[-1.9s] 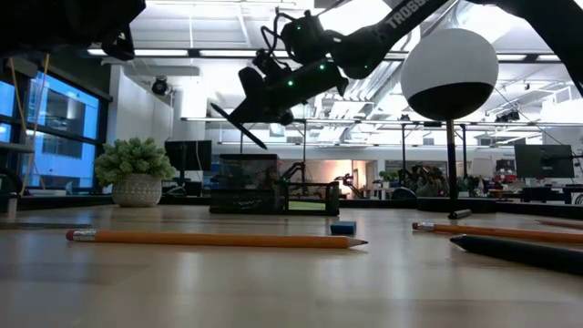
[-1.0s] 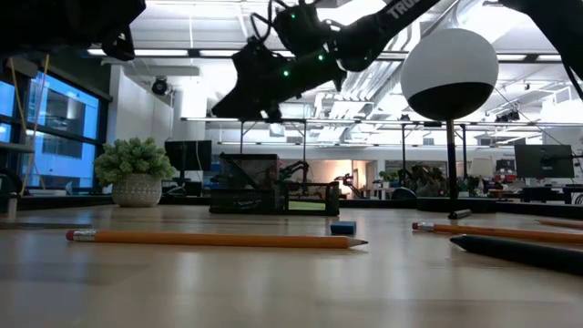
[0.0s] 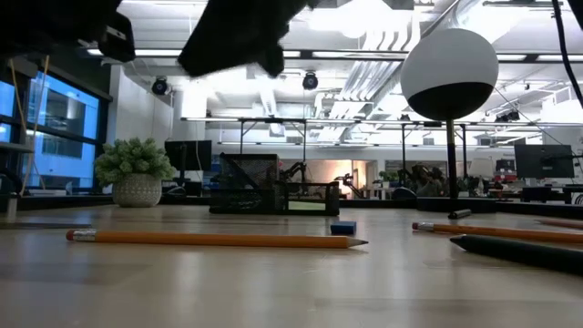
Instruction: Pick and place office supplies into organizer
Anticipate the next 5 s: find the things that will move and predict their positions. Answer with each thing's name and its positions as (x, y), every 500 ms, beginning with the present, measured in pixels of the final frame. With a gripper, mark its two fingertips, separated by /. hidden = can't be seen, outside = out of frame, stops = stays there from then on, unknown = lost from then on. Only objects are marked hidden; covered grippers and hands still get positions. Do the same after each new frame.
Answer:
orange pencil: (217, 240) (217, 240) (218, 240) (222, 239) (222, 239) (213, 237) (228, 223) (242, 220) (256, 216) (268, 213) (268, 213)
robot's left gripper: outside outside (125, 0)/outside (126, 4)/(125, 4) (126, 5)/(125, 4) (126, 5)/(125, 4) (126, 4)/(125, 4) (121, 0)/outside (121, 2)/(120, 2) (120, 7)/(119, 7) (120, 7)/(119, 7)
robot's right gripper: (180, 70)/(186, 77) (152, 153)/(157, 159) (144, 210)/(154, 210) (160, 232)/(170, 226) (164, 249)/(168, 245) (171, 258)/(172, 257) (178, 130)/(179, 130) (213, 79)/(213, 79) (219, 195)/(222, 193) (238, 207)/(240, 205) (268, 190)/(269, 189)

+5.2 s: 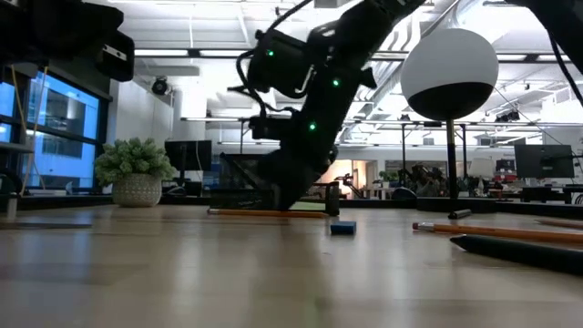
orange pencil: (268, 213) (255, 214) (235, 205) (218, 200) (209, 217) (215, 216) (207, 216) (197, 216) (189, 216) (184, 216) (190, 203)
robot's right gripper: (282, 211)/(283, 210) (261, 214)/(263, 213) (242, 200)/(243, 199) (234, 192)/(235, 192) (223, 175)/(223, 175) (213, 211)/(215, 211) (213, 227)/(219, 225) (201, 258)/(204, 257) (199, 264)/(205, 261) (202, 264)/(204, 263) (190, 215)/(190, 215)

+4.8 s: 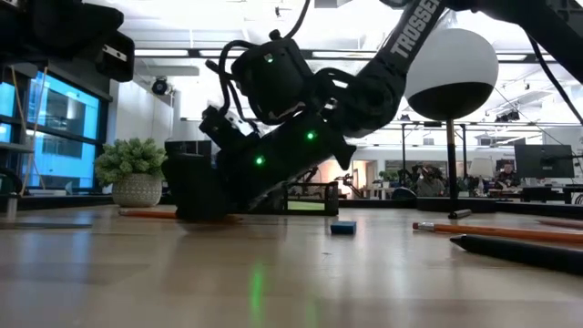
orange pencil: (180, 216) (203, 183) (227, 151) (250, 118) (260, 95) (271, 72) (251, 85) (230, 83) (225, 67) (226, 56) (228, 51)
robot's left gripper: (119, 7)/(118, 6) (113, 6)/(112, 6) (113, 6)/(111, 5) (116, 10)/(115, 9) (130, 30)/(130, 29) (128, 25)/(127, 25) (133, 24)/(133, 24) (162, 52)/(162, 52) (159, 7)/(159, 7) (195, 19)/(198, 2) (213, 30)/(222, 21)
robot's right gripper: (194, 252)/(195, 252) (200, 147)/(200, 147) (225, 133)/(226, 133) (221, 113)/(221, 113) (232, 34)/(232, 34) (280, 61)/(280, 61) (261, 85)/(261, 85) (235, 80)/(235, 80) (231, 73)/(231, 73) (233, 55)/(233, 55) (236, 45)/(236, 45)

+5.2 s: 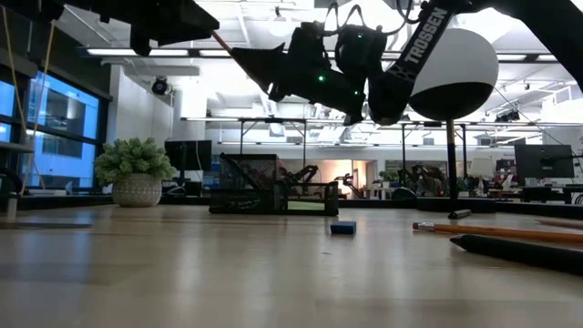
orange pencil: (229, 50) (220, 69) (228, 88) (229, 125) (234, 152) (237, 169) stops
robot's left gripper: (213, 29)/(220, 22) (218, 22)/(218, 22) (230, 46)/(231, 46) (240, 90)/(240, 90) (242, 105)/(245, 104) (241, 80)/(245, 74) (241, 52)/(240, 46) (227, 73)/(222, 68) (223, 70)/(217, 64) (222, 73)/(215, 68) (222, 74)/(215, 69)
robot's right gripper: (234, 49)/(234, 50) (232, 57)/(232, 57) (227, 90)/(227, 91) (221, 86)/(221, 86) (217, 113)/(217, 113) (265, 125)/(265, 125) (388, 165)/(388, 165) (446, 176)/(439, 172) (475, 196)/(465, 191) (464, 212)/(453, 207) (452, 219)/(442, 215)

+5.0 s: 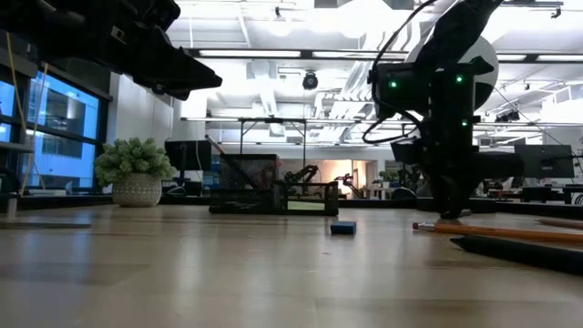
black marker: (460, 214) (464, 213) (404, 185) (269, 82) (251, 123) (254, 137) (250, 160) (248, 174) stops
robot's left gripper: (222, 74)/(215, 69) (222, 74)/(215, 69) (221, 78)/(214, 73) (211, 67)/(206, 63) (191, 66)/(186, 62) (190, 67)/(185, 64) (190, 69)/(185, 65) (188, 73)/(183, 70) (184, 68)/(177, 63) (176, 59)/(166, 53) (178, 53)/(168, 47)
robot's right gripper: (452, 219)/(442, 215) (449, 227)/(443, 224) (371, 178)/(369, 177) (251, 49)/(253, 50) (238, 90)/(240, 91) (242, 109)/(244, 110) (241, 109)/(247, 113) (265, 141)/(267, 146) (377, 172)/(376, 174) (429, 177)/(429, 175) (468, 217)/(469, 218)

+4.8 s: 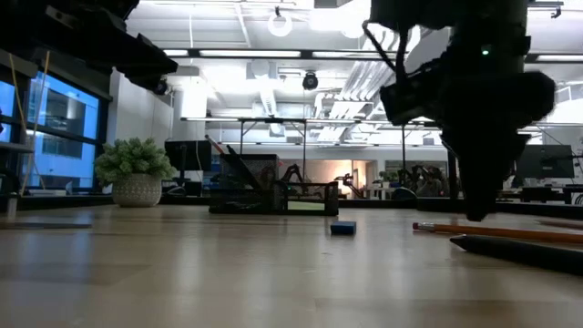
orange pencil: (504, 232) (504, 232) (504, 232) (432, 170) (319, 124) (250, 115) (252, 146) (245, 159) (240, 166) stops
robot's right gripper: (475, 221)/(474, 218) (466, 236)/(469, 237) (468, 243)/(468, 243) (392, 168)/(392, 168) (253, 73)/(253, 73) (246, 82)/(246, 82) (245, 119)/(246, 119) (242, 118)/(248, 122) (267, 117)/(271, 122) (297, 145)/(297, 147) (333, 184)/(319, 184)

